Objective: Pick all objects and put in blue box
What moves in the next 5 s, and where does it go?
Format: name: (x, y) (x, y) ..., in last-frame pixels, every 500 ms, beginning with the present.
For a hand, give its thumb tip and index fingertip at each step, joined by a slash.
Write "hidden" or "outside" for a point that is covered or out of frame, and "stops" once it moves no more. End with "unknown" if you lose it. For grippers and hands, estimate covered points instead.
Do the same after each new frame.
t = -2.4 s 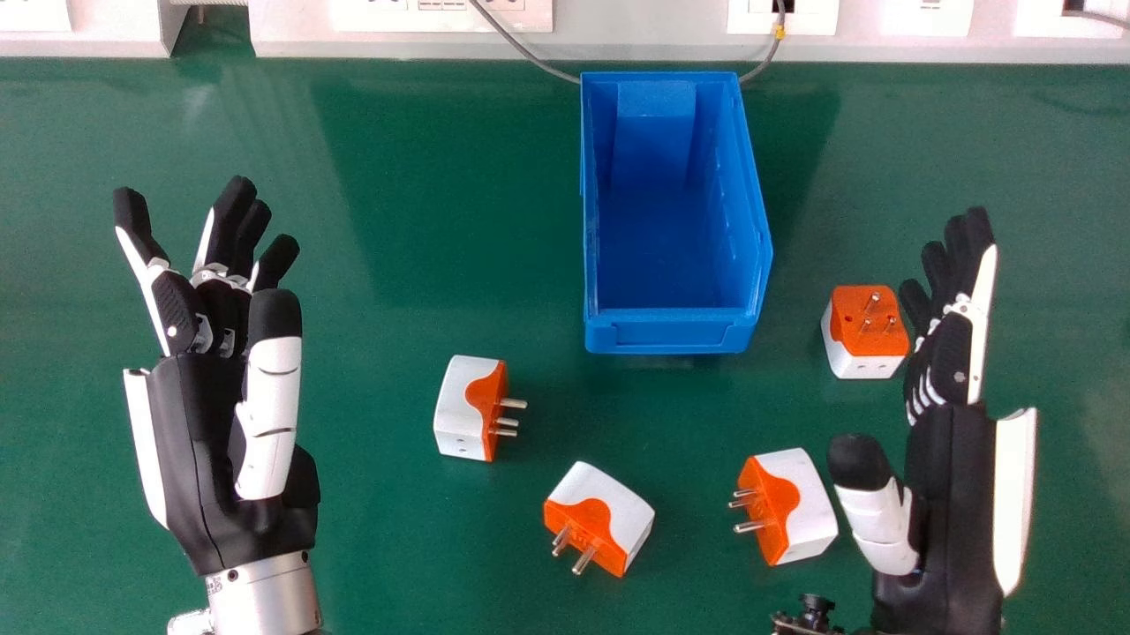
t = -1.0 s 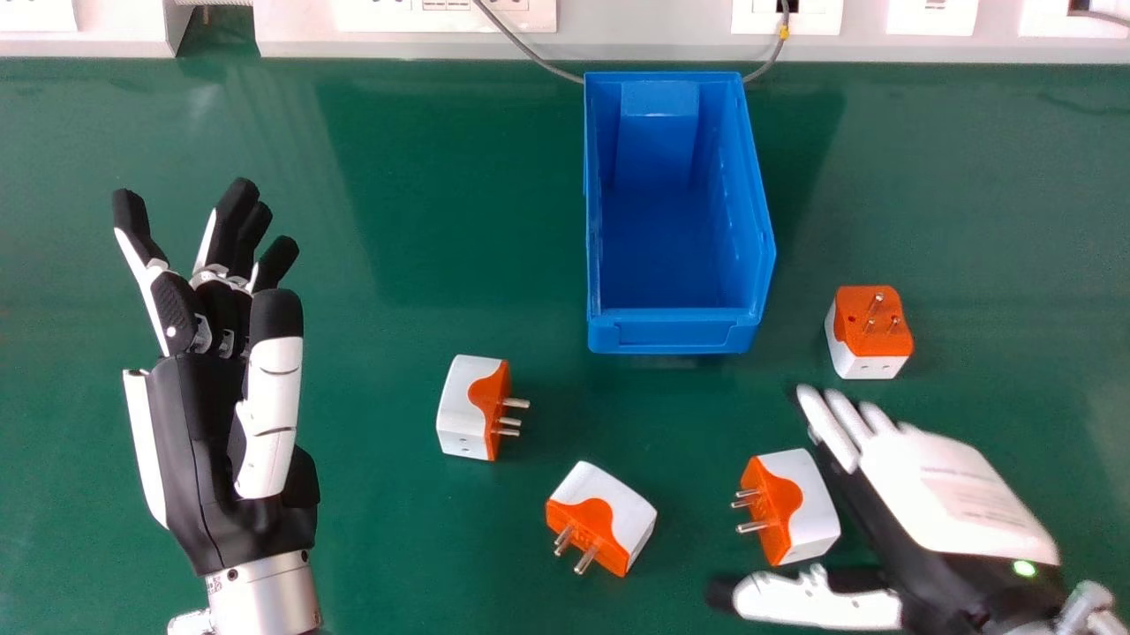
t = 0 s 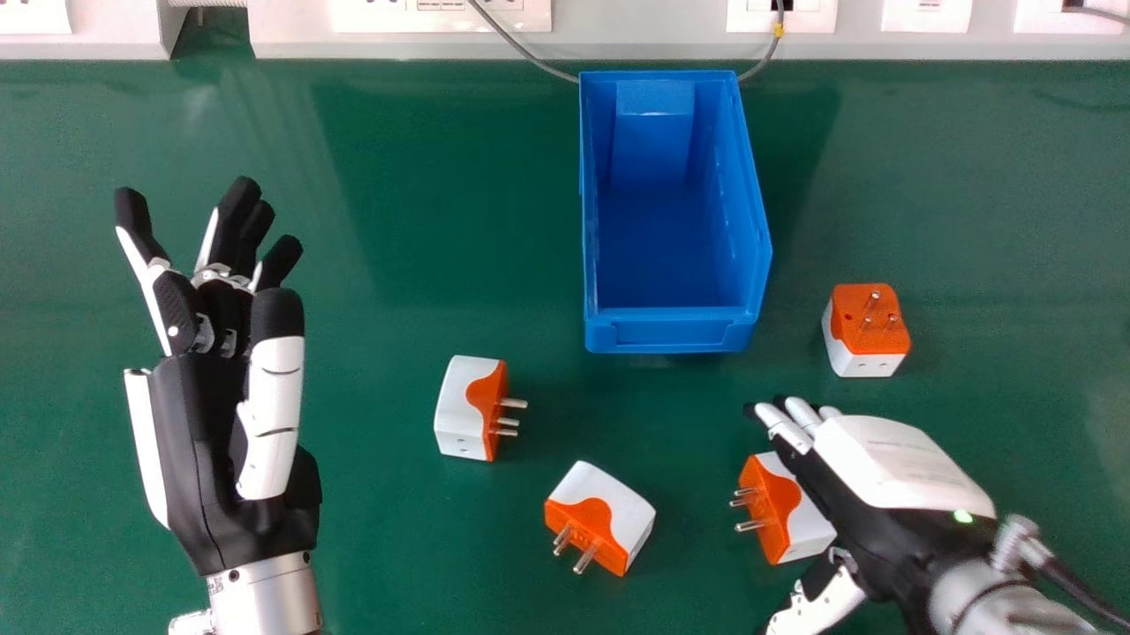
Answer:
white and orange plug adapter: (786, 506) (779, 474) (780, 459) (773, 488) (768, 397) (733, 199) (691, 115) (693, 168) (671, 235) (652, 264) (647, 263)
left robot hand: (279, 295)/(129, 192) (282, 293)/(131, 189) (281, 293)/(131, 189) (287, 290)/(134, 184) (290, 284)/(136, 180) (284, 279)/(132, 176) (282, 278)/(128, 177) (279, 275)/(125, 173) stops
right robot hand: (763, 633)/(747, 411) (759, 561)/(733, 370) (754, 522)/(756, 402) (744, 556)/(745, 432) (733, 478)/(740, 335) (694, 291)/(699, 131) (655, 207)/(649, 51) (667, 247)/(656, 113) (665, 267)/(659, 58) (685, 266)/(721, 2) (756, 317)/(811, 71)

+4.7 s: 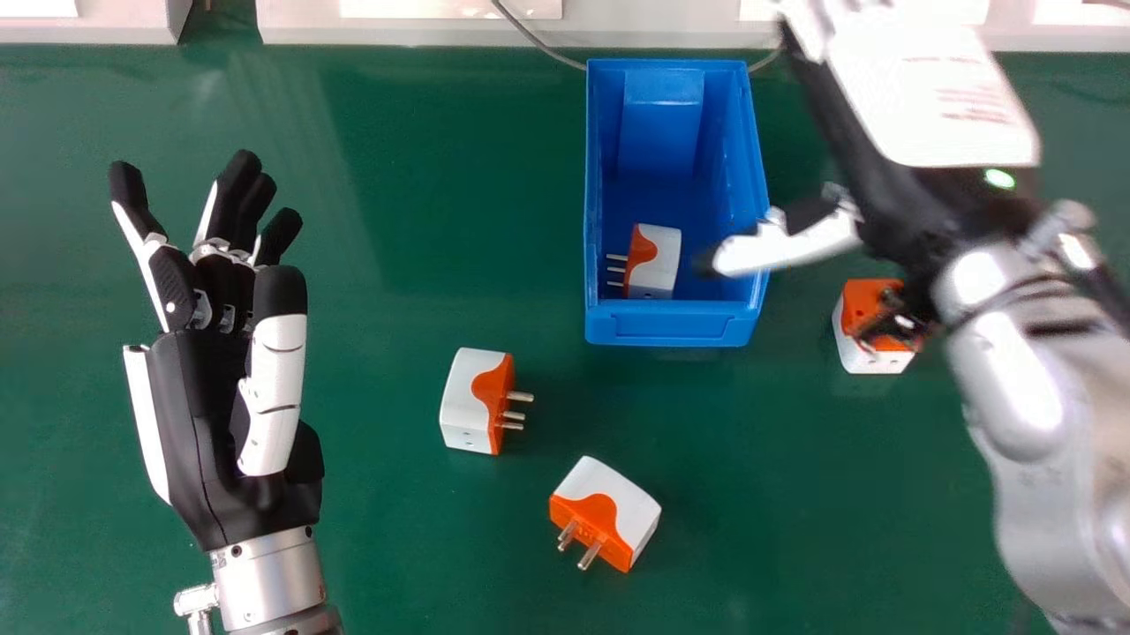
white and orange plug adapter: (874, 326) (869, 324) (866, 323) (870, 323) (867, 314) (846, 296) (777, 270) (707, 243) (676, 227) (673, 219) (654, 200)
right robot hand: (701, 263)/(763, 0) (793, 353)/(843, 119) (866, 424)/(900, 215) (860, 417)/(861, 224) (849, 390)/(840, 240) (823, 354)/(819, 252) (751, 331)/(749, 221) (680, 308)/(678, 191) (645, 292)/(647, 171) (650, 291)/(662, 112) (640, 362)/(643, 88)

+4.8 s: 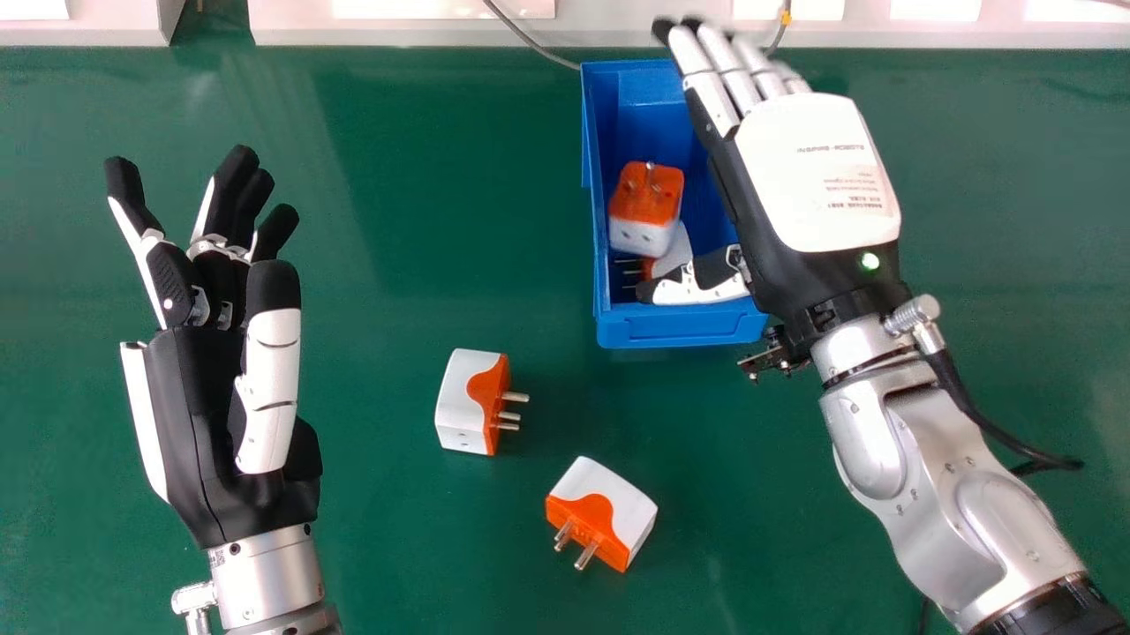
white and orange plug adapter: (646, 208) (667, 188) (684, 196) stops
white and orange plug adapter: (600, 513) (599, 516) (599, 517) (599, 517) (584, 496) (593, 467) (650, 300) (689, 226) (660, 230) (645, 204) (639, 208)
right robot hand: (641, 293)/(660, 26) (639, 465)/(618, 181) (629, 608)/(557, 382) (618, 629)/(538, 428) (593, 566)/(548, 448) (595, 533)/(560, 411) (639, 367)/(633, 237) (669, 286)/(680, 170) (645, 295)/(659, 152) (625, 333)/(653, 71) (581, 479)/(543, 257)

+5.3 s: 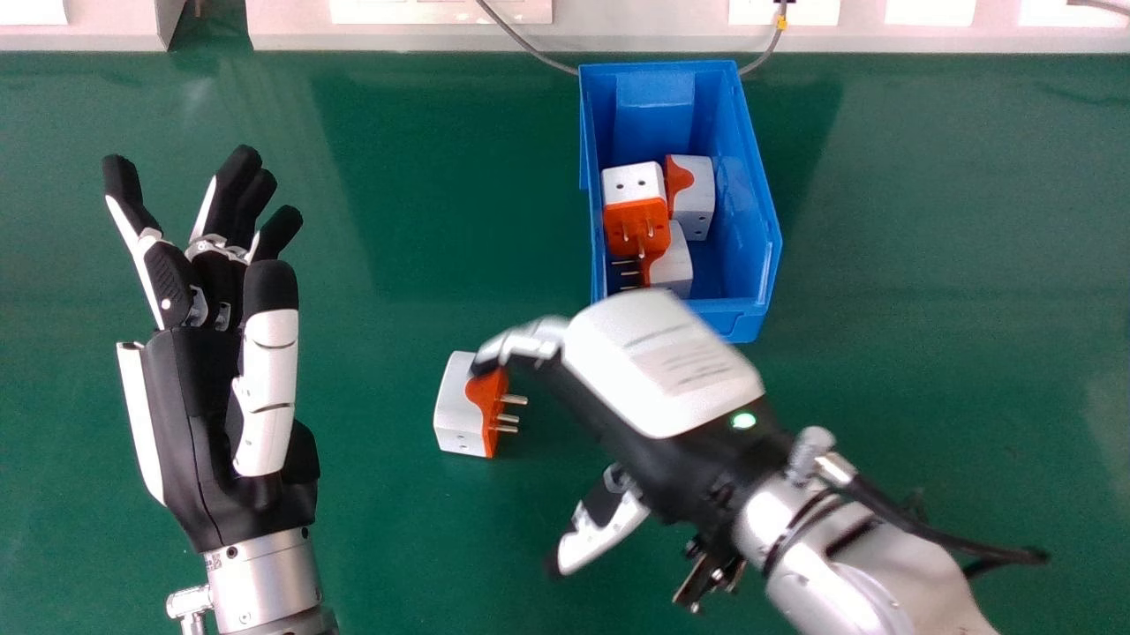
white and orange plug adapter: (473, 404) (473, 400) (472, 396) (470, 383) (475, 420) (522, 452) (541, 463) (551, 471) (551, 475) (553, 491) (558, 500)
right robot hand: (554, 566)/(477, 369) (535, 543)/(454, 361) (516, 520)/(431, 354) (504, 510)/(412, 363) (495, 516)/(419, 410) (486, 514)/(425, 428) (487, 497)/(433, 411) (490, 477)/(441, 386) (542, 503)/(505, 416) (552, 540)/(533, 457) (553, 554)/(540, 469)

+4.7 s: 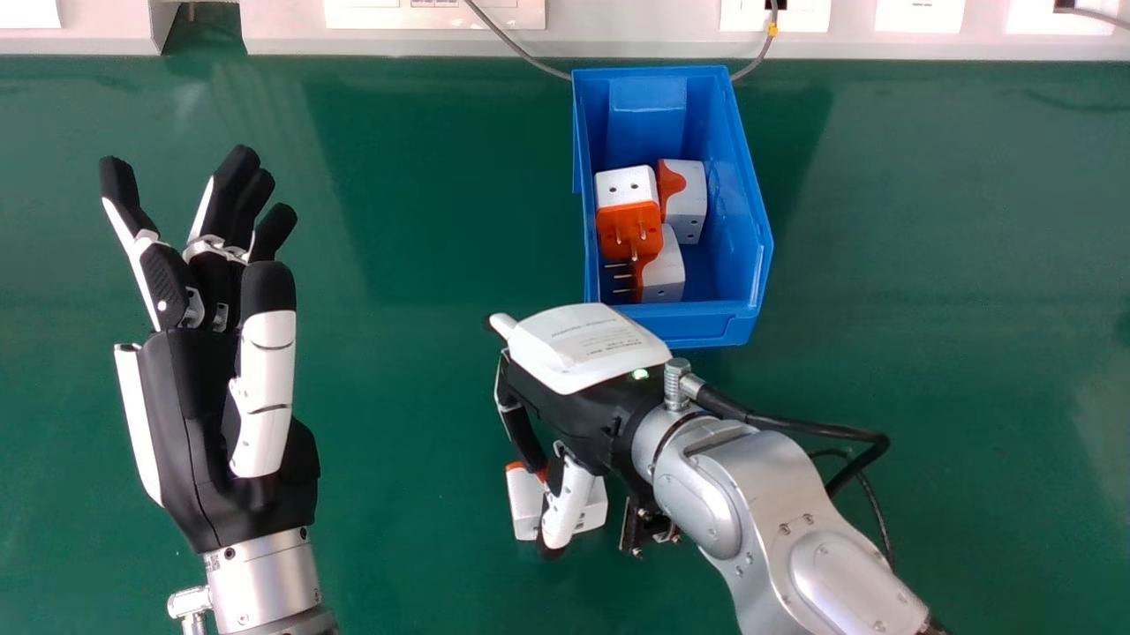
white and orange plug adapter: (655, 266) (655, 266) (658, 266) (655, 264) (653, 263) (648, 265) (617, 264) (590, 261) (596, 259) (613, 254) (627, 250)
white and orange plug adapter: (680, 201) (680, 201) (683, 201) (681, 200) (680, 199) (673, 202) (640, 201) (611, 199) (619, 197) (638, 191) (653, 187)
white and orange plug adapter: (629, 213) (629, 213) (632, 213) (630, 212) (629, 212) (622, 214) (588, 213) (558, 212) (566, 210) (585, 205) (600, 201)
white and orange plug adapter: (556, 499) (560, 501) (570, 511) (579, 518) (583, 520) (577, 520) (553, 518) (531, 515) (556, 470) (616, 358) (664, 250)
blue plastic bin: (669, 210) (669, 210) (672, 209) (670, 207) (669, 206) (662, 209) (627, 208) (595, 206) (603, 204) (624, 200) (641, 196)
right robot hand: (549, 549)/(537, 466) (556, 557)/(542, 471) (573, 568)/(544, 459) (589, 560)/(510, 349) (604, 578)/(500, 336) (612, 596)/(503, 366) (587, 588)/(513, 421) (558, 574)/(523, 466) (574, 528)/(549, 419) (620, 414)/(616, 302) (655, 300)/(668, 192)

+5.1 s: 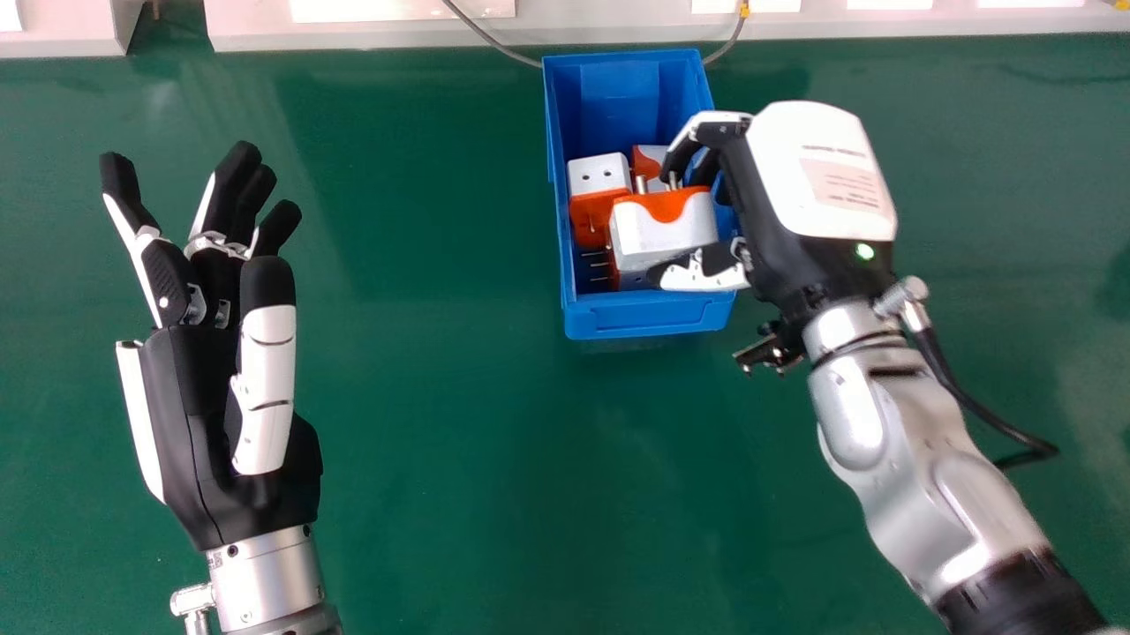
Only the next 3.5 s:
white and orange plug adapter: (627, 250) (632, 249) (623, 277) stops
white and orange plug adapter: (664, 233) (653, 228) (621, 229) stops
right robot hand: (653, 277)/(667, 176) (641, 277)/(655, 178) (623, 332)/(659, 78) (638, 351)/(801, 99) (814, 312)/(972, 172) (893, 311)/(997, 175) (888, 320)/(990, 182) (886, 325)/(987, 185)

